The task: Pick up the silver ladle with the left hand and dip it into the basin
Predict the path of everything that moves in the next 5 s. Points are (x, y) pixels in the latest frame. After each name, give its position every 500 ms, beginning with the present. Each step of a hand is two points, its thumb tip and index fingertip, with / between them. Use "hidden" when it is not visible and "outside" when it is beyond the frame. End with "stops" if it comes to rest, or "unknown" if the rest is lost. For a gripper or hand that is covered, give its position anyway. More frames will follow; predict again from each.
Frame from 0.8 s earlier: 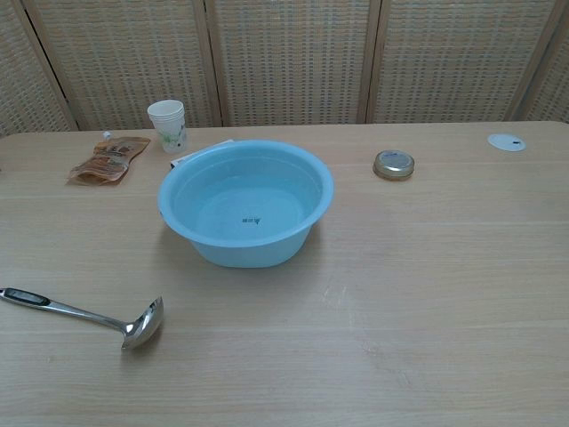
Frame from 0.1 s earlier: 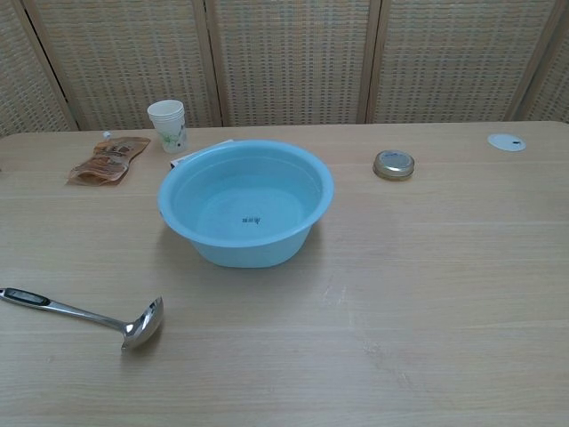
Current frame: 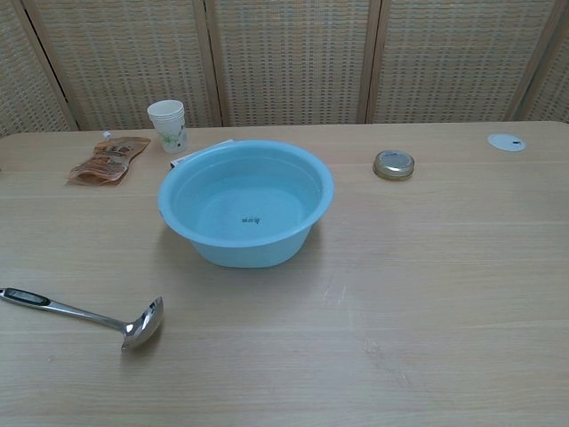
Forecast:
silver ladle: (91, 318) (91, 318) (91, 318) (91, 318) (91, 318) (91, 318) (87, 324) (92, 314) (116, 270) (140, 194) (171, 170)
five-fingered robot hand: outside outside (3, 286)/(34, 260) (15, 302)/(37, 279) (24, 306)/(44, 288) (34, 310)/(50, 294) (37, 310)/(49, 298) (38, 295)/(49, 284) (45, 249)/(55, 235) (66, 176)/(76, 162) (104, 148)/(114, 137)

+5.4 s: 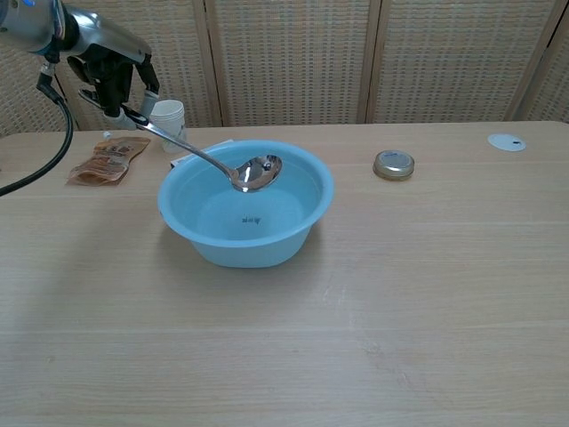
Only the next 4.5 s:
silver ladle: (196, 151) (209, 166) (214, 177) (220, 185) (222, 188) (223, 191) (226, 194) (229, 177) (232, 154) (229, 153)
five-fingered robot hand: (134, 126)/(143, 117) (155, 139)/(162, 130) (166, 146)/(173, 138) (174, 153)/(181, 144) (175, 156)/(182, 147) (177, 158)/(185, 150) (179, 162)/(188, 152) (181, 145)/(190, 136) (183, 124)/(191, 114) (175, 123)/(183, 114)

